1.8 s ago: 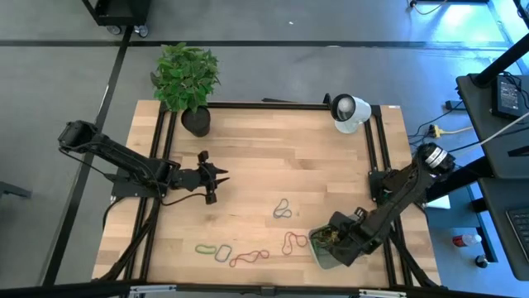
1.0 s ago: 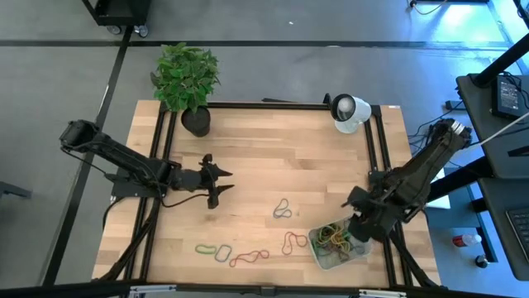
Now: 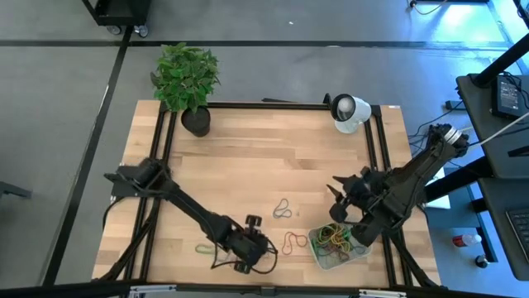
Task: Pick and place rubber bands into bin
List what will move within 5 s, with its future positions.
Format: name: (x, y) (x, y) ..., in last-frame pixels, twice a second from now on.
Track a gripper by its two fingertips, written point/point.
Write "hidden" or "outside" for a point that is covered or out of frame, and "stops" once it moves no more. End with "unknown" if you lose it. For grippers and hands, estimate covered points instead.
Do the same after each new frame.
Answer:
long red rubber band: (249, 257) (249, 257) (277, 247) (302, 243) (323, 247) (340, 250) stops
robot's left gripper: (262, 242)/(261, 251) (260, 254)/(258, 260) (265, 253)/(265, 253) (299, 239)/(299, 239) (326, 236)/(326, 236) (344, 249)/(344, 249) (338, 239)/(338, 239) (332, 229)/(330, 238) (283, 212)/(281, 217) (256, 204)/(256, 207) (228, 193)/(230, 199)
robot's right gripper: (328, 185)/(334, 178) (323, 191)/(328, 184) (323, 189)/(329, 183) (339, 181)/(342, 177) (340, 179)/(340, 179) (340, 182)/(340, 182) (341, 183)/(341, 183) (341, 183)/(341, 182) (340, 185)/(340, 185) (344, 183)/(344, 183) (344, 179)/(344, 179)

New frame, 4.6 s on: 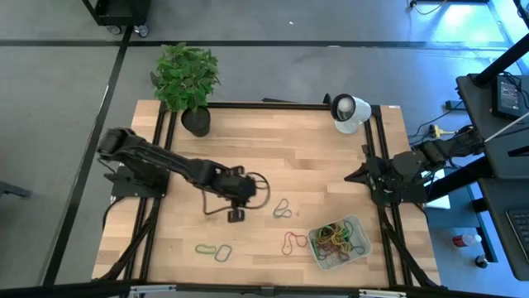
green rubber band: (206, 249) (206, 249) (206, 249) (206, 249) (206, 249) hidden hidden hidden (319, 236) (323, 242) (322, 242)
robot's left gripper: (250, 199)/(250, 202) (224, 197)/(226, 203) (213, 223)/(215, 231) (203, 236)/(204, 244) (207, 240)/(207, 248) (206, 245)/(206, 253) (212, 242)/(212, 242) (271, 225)/(271, 225) (321, 232)/(321, 232) (327, 238)/(326, 241) (315, 219)/(312, 225)

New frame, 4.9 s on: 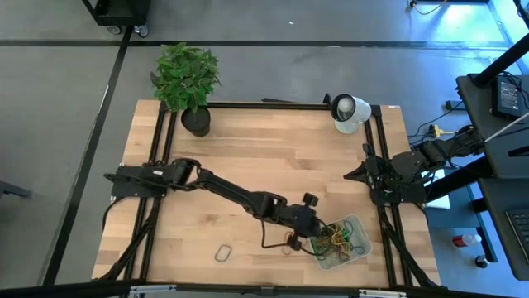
robot's left gripper: (322, 223)/(319, 229) (282, 204)/(280, 209) (245, 179)/(245, 184) (230, 171)/(231, 175) stops
robot's right gripper: (344, 179)/(344, 179) (342, 177)/(341, 176) (308, 194)/(308, 193) (286, 203)/(286, 201) (280, 216)/(282, 209) (282, 213)/(282, 212) (290, 204)/(290, 204) (334, 219)/(334, 219) (344, 237)/(344, 237) (333, 245)/(333, 245) (337, 242)/(340, 239)

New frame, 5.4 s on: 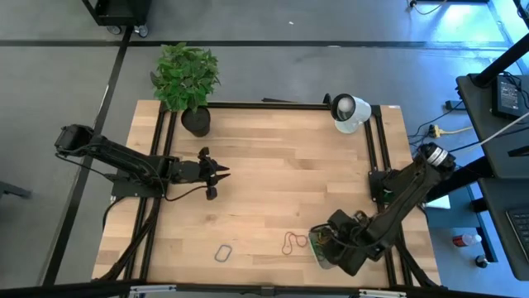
red rubber band: (293, 242) (293, 242) hidden hidden hidden hidden (329, 243) stops
robot's left gripper: (230, 170)/(231, 174) (230, 170)/(231, 174) (230, 170)/(231, 174) (230, 170)/(231, 174) (230, 170)/(231, 174) (230, 170)/(231, 174) (230, 170)/(231, 174) (230, 170)/(231, 174) (230, 170)/(231, 174) (229, 188)/(229, 192) (228, 217)/(228, 221)
robot's right gripper: (331, 240)/(339, 232) (291, 235)/(294, 225) (289, 237)/(291, 228) (287, 237)/(287, 234) (291, 220)/(291, 220) (342, 230)/(342, 230) (338, 236)/(339, 235) (340, 235)/(346, 227) (346, 210)/(350, 205) (343, 203)/(343, 202) (339, 186)/(339, 186)

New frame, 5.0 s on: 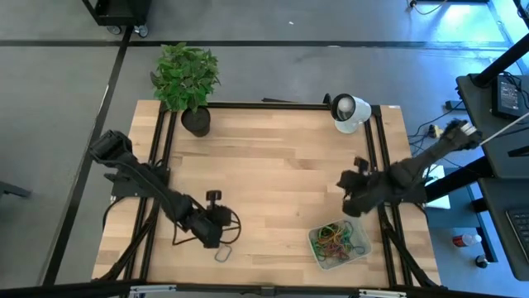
robot's left gripper: (228, 217)/(228, 221) (231, 218)/(231, 223) (223, 218)/(224, 223) (219, 222)/(220, 227) (218, 225)/(219, 230) (222, 236)/(223, 240) (226, 246)/(227, 251) (223, 240)/(224, 244) (222, 239)/(222, 241) (226, 238)/(226, 239) (250, 221)/(250, 221)
robot's right gripper: (339, 186)/(339, 186) (321, 178)/(321, 178) (327, 175)/(327, 175) (332, 174)/(332, 174) stops

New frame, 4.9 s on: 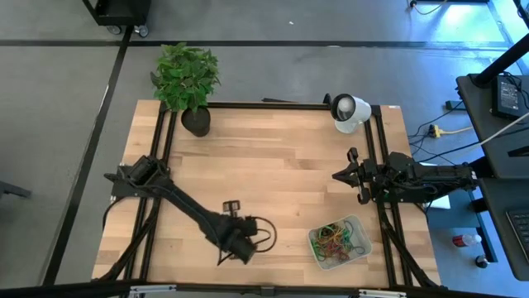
oval grey rubber band: hidden (298, 227) (328, 232) (333, 239) stops
robot's left gripper: (241, 227)/(241, 227) (299, 219)/(299, 219) (325, 225)/(325, 225) (332, 238)/(331, 239) (326, 233)/(324, 241) (307, 199)/(306, 205) (273, 171)/(273, 171) (235, 159)/(235, 159) (218, 159)/(218, 159) (214, 157)/(214, 157) (212, 155)/(212, 155)

